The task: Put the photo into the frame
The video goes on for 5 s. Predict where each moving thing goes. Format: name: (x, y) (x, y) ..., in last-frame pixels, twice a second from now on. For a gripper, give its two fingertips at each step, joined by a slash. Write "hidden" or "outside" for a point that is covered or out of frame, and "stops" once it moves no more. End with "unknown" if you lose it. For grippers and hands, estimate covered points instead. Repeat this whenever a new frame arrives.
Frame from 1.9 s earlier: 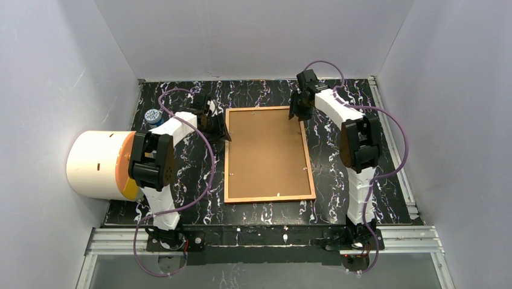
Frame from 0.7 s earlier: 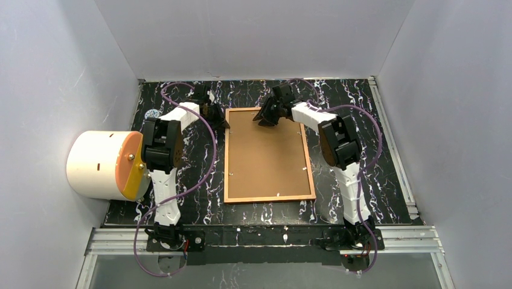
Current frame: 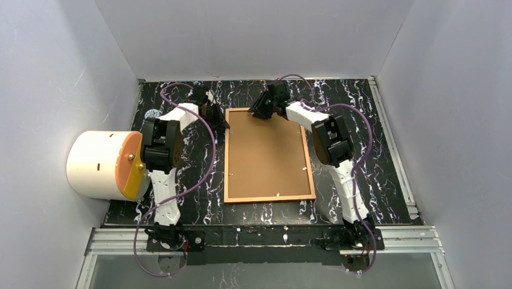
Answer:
robot's left gripper: (228, 129)/(230, 127) (228, 129)/(230, 127) (228, 129)/(230, 127) (227, 129)/(230, 127) (227, 129)/(230, 128) (227, 130)/(230, 128) (227, 130)/(230, 128) (227, 130)/(230, 128) (226, 132)/(230, 129) (215, 125)/(225, 120) (199, 159)/(209, 153)
robot's right gripper: (250, 110)/(255, 114) (250, 108)/(255, 112) (250, 106)/(256, 111) (253, 107)/(260, 111) (262, 113)/(270, 116) (288, 130)/(297, 133) (292, 132)/(301, 134) (292, 132)/(301, 132) (290, 122)/(301, 124) (260, 120)/(275, 121) (227, 157)/(240, 153)

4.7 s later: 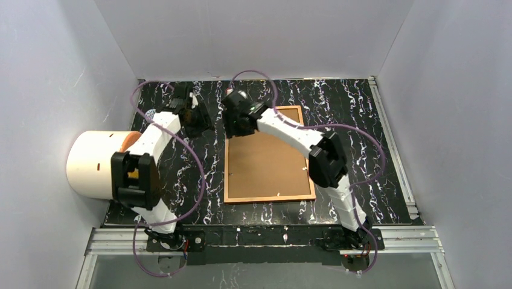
wooden picture frame: (266, 152) (266, 152) (267, 152) (273, 152) (275, 152) (275, 147) (272, 144) (271, 141) (264, 133) (248, 123) (242, 124)
robot's left gripper: (205, 135)/(215, 129) (199, 166)/(208, 159) (201, 171)/(210, 164) (202, 171)/(211, 164) (208, 175)/(216, 168) (224, 171)/(232, 162) (236, 161)/(240, 155) (238, 157)/(240, 154) (231, 133)/(234, 132) (223, 108)/(226, 108) (222, 107)/(225, 107)
robot's right gripper: (229, 136)/(243, 134) (225, 159)/(238, 155) (225, 160)/(235, 157) (235, 164)/(242, 162) (236, 161)/(241, 160) (235, 154)/(239, 154) (231, 144)/(235, 145) (230, 141)/(238, 142) (251, 96)/(269, 104) (242, 93)/(263, 104) (240, 79)/(258, 94)

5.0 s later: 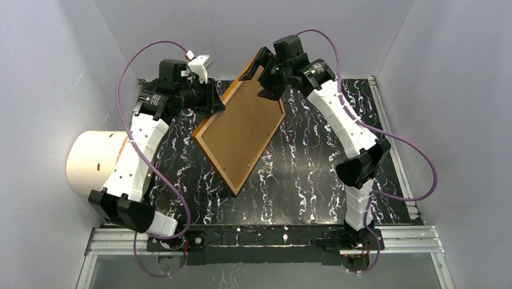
wooden picture frame: (242, 124) (247, 131) (254, 136) (264, 141) (277, 146) (273, 150) (271, 152) (270, 154) stops
robot's left gripper: (222, 107)/(225, 107) (236, 111)/(239, 113) (239, 110)/(251, 117) (246, 104)/(263, 113) (242, 119)/(261, 120) (216, 135)/(234, 129) (212, 142)/(230, 135) (217, 146)/(233, 138) (209, 145)/(227, 138) (197, 123)/(216, 115) (171, 127)/(193, 118)
robot's right gripper: (240, 79)/(258, 94) (244, 85)/(261, 98) (260, 95)/(272, 103) (285, 99)/(292, 106) (306, 115)/(311, 120) (304, 127)/(307, 131) (297, 128)/(302, 133) (295, 128)/(305, 136) (307, 130)/(321, 140) (333, 108)/(350, 121) (361, 112)/(382, 128)

